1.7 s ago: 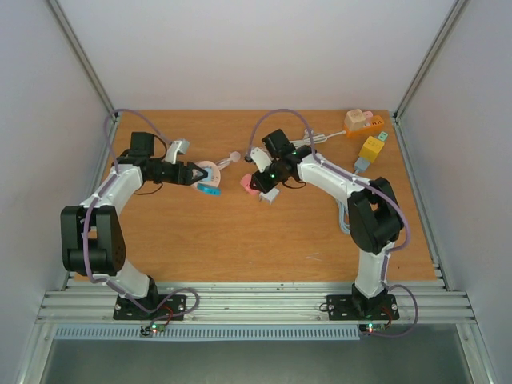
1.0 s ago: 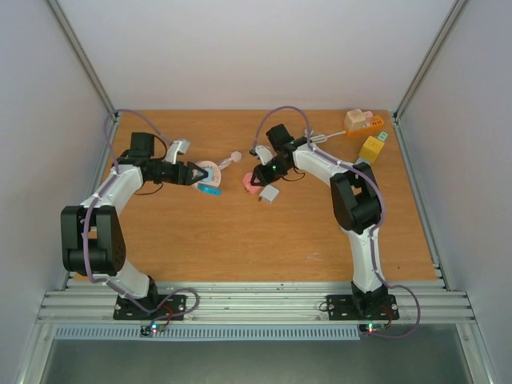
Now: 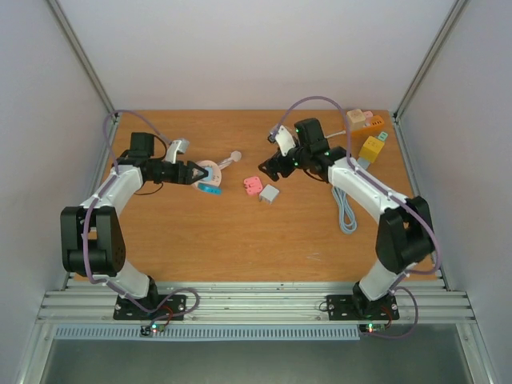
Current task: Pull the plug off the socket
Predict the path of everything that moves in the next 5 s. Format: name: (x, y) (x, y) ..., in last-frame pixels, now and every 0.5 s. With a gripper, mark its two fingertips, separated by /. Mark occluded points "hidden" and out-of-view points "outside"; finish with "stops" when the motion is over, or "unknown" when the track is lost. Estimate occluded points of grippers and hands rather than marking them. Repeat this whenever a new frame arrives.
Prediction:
round pale pink socket: (208, 174) (216, 173) (222, 174) (226, 177) (229, 179) stops
small light blue plug: (208, 173) (217, 170) (222, 171) (225, 174) (228, 176) stops
robot's left gripper: (197, 170)/(208, 172) (209, 167)/(220, 169) (214, 169)/(223, 170) (219, 172)/(227, 174) (222, 175)/(230, 178) stops
robot's right gripper: (261, 173)/(273, 148) (240, 198)/(241, 169) (229, 203)/(227, 184) (230, 200)/(229, 190) (232, 199)/(232, 194) stops

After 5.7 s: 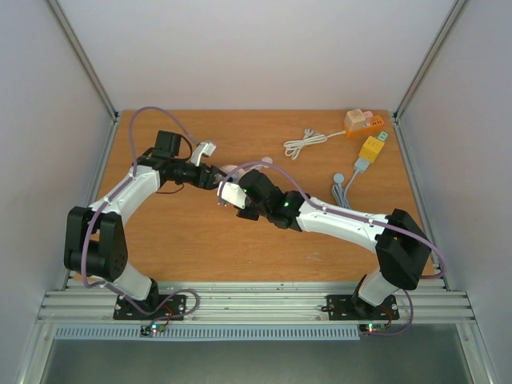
robot's right gripper: (236, 198)/(235, 193) (236, 197)/(236, 192) (239, 201)/(239, 178) (237, 202)/(236, 181) (234, 197)/(234, 192) stops

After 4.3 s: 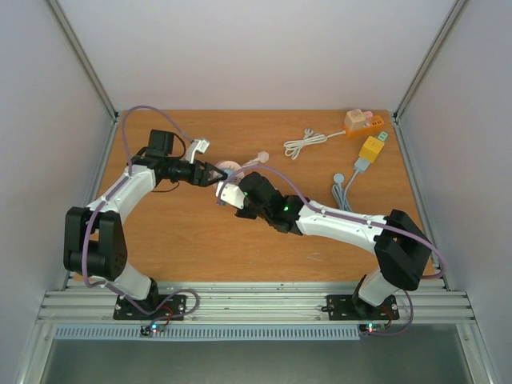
round pale pink socket: (229, 176) (230, 176) (231, 177) (231, 177) (232, 179) (231, 178) (231, 180) (221, 180) (214, 176) stops
bright blue square plug: hidden hidden hidden hidden hidden hidden hidden hidden hidden (267, 151) (268, 162)
small light blue plug: (227, 174) (229, 175) (229, 175) (229, 175) (231, 177) (231, 176) (230, 178) (222, 178) (216, 173) stops
robot's left gripper: (219, 171)/(227, 176) (220, 172)/(228, 177) (220, 172)/(229, 177) (221, 172)/(229, 177) (222, 174)/(232, 179) (222, 173)/(231, 178) (221, 174)/(230, 179) (213, 173)/(225, 178) (206, 170)/(218, 174) stops
robot's right gripper: (234, 194)/(233, 189) (236, 195)/(236, 190) (236, 195)/(235, 191) (237, 195)/(237, 190) (238, 197)/(238, 192) (237, 196)/(237, 191) (238, 196)/(238, 191) (240, 191)/(239, 186) (250, 182)/(250, 178) (267, 161)/(269, 156) (273, 164)/(275, 162)

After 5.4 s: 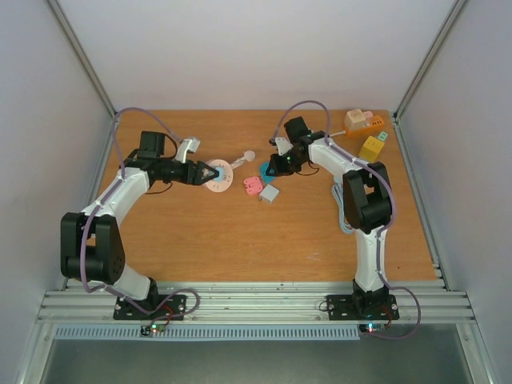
round pale pink socket: (218, 175) (221, 176) (229, 182) (236, 189) (240, 197) (241, 202) (242, 203) (246, 194) (263, 187) stops
small light blue plug: (218, 174) (220, 174) (225, 180) (230, 188) (232, 196) (232, 202) (233, 202) (237, 193) (252, 183) stops
robot's left gripper: (208, 169)/(218, 173) (211, 170)/(220, 173) (219, 173)/(225, 178) (229, 182)/(232, 189) (232, 186)/(231, 196) (234, 191)/(231, 203) (235, 191)/(233, 202) (230, 173)/(234, 194) (220, 161)/(232, 180) (242, 176)/(252, 197) (245, 176)/(254, 191)
robot's right gripper: (267, 175)/(270, 173) (269, 178)/(278, 173) (273, 161)/(288, 147) (263, 172)/(268, 152) (251, 205)/(249, 186) (250, 211)/(247, 198) (249, 209)/(247, 203) (255, 196)/(255, 189) (267, 192)/(270, 187) stops

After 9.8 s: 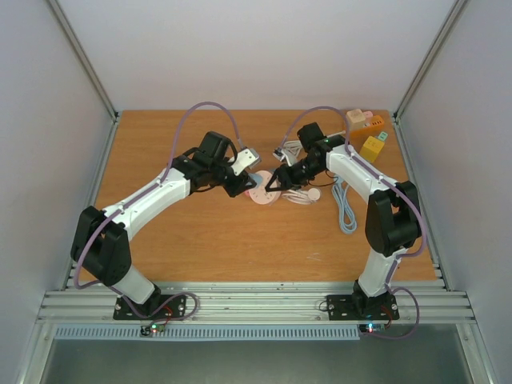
round pale pink socket: (263, 187) (264, 188) (271, 184) (282, 177) (293, 169) (292, 167) (291, 168) (288, 168) (274, 173) (265, 178) (264, 180)
small light blue plug: (254, 181) (253, 181) (254, 178) (247, 178) (240, 179) stops
robot's left gripper: (252, 177)/(257, 183) (252, 178)/(256, 184) (251, 176)/(255, 181) (241, 171)/(245, 176) (237, 176)/(241, 180) (242, 176)/(247, 178) (238, 170)/(243, 171) (234, 169)/(251, 172) (245, 151)/(254, 160) (255, 173)/(251, 181) (257, 186)/(256, 188)
robot's right gripper: (268, 191)/(272, 189) (268, 192)/(271, 189) (274, 188)/(278, 185) (279, 186)/(284, 183) (293, 175)/(299, 172) (293, 173)/(299, 170) (292, 174)/(297, 171) (291, 174)/(296, 171) (280, 177)/(283, 174) (270, 186)/(271, 181) (269, 189)/(269, 183)

